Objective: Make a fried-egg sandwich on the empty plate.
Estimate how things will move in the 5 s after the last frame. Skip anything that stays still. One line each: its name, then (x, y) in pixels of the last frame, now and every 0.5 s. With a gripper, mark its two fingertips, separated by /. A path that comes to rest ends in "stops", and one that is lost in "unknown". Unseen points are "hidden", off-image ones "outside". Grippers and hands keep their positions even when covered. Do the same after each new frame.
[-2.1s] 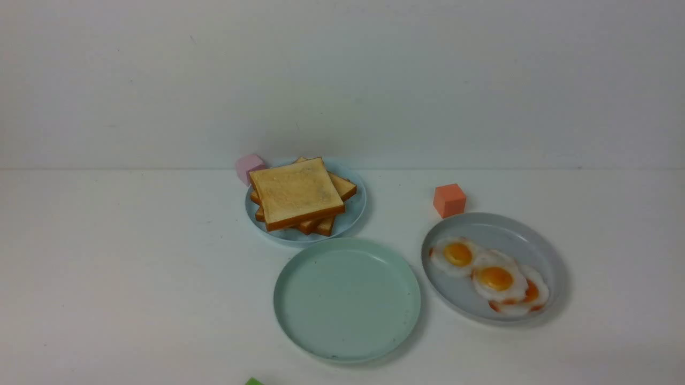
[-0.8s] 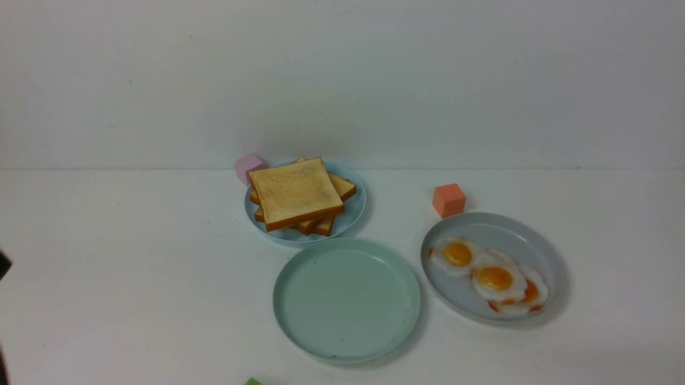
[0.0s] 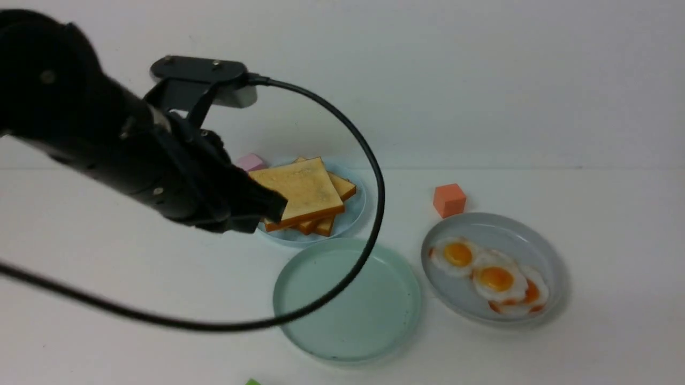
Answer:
toast slice: (296, 194) (296, 194) (296, 194) (296, 191) (290, 175) (301, 192) (352, 286) (351, 303) stops
robot's left gripper: (249, 220)/(249, 220) (302, 198)/(307, 201) (290, 198)/(309, 219) (291, 200)/(307, 220) (296, 198)/(297, 199) (353, 243)/(354, 245) (368, 293)/(371, 299) (369, 221)/(403, 260) (162, 250)/(162, 250) (15, 329)/(15, 329) (40, 323)/(40, 323)
robot's right gripper: outside outside outside outside outside outside outside outside (515, 273)/(531, 262) (476, 282)/(513, 254) (473, 295)/(505, 268)

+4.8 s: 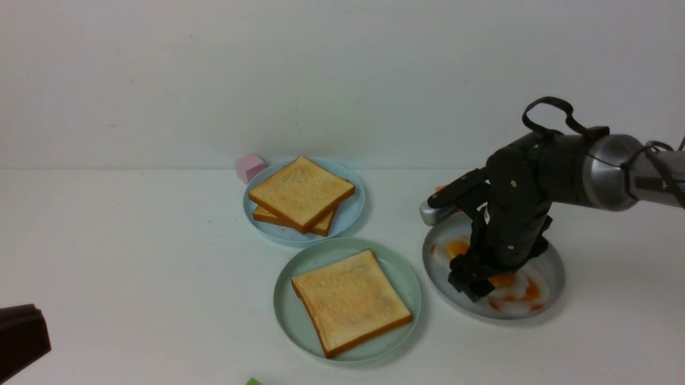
fried egg: (500, 275) (501, 273) (489, 253) (432, 263) (355, 294) (351, 304) stops
robot's left gripper: (41, 327)/(41, 327) (41, 322)/(41, 323) (42, 325)/(42, 325) (44, 335)/(44, 336) (44, 335)/(44, 335) (46, 335)/(46, 336) (257, 293)/(257, 293) (307, 188)/(307, 188) (309, 186)/(332, 198) (307, 197)/(332, 211) (301, 177)/(325, 194)
robot's right gripper: (471, 296)/(505, 268) (477, 291)/(503, 269) (481, 267)/(507, 242) (374, 282)/(401, 253) (322, 302)/(350, 274) (329, 311)/(367, 274) (496, 232)/(501, 228) (672, 264)/(673, 263) outside stops

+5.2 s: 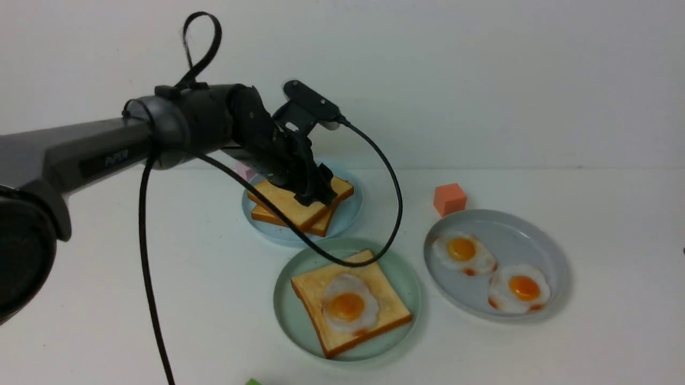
toast slice: (302, 195) (300, 194) (301, 189) (303, 182) (320, 219) (347, 286) stops
robot's left gripper: (305, 175)/(329, 195) (302, 192)/(325, 212) (303, 201)/(319, 214) (298, 157)/(301, 159) (344, 271)/(347, 275) (354, 297)/(356, 301) (354, 309)/(358, 318) (355, 291)/(374, 322) (268, 196)/(268, 196) outside outside

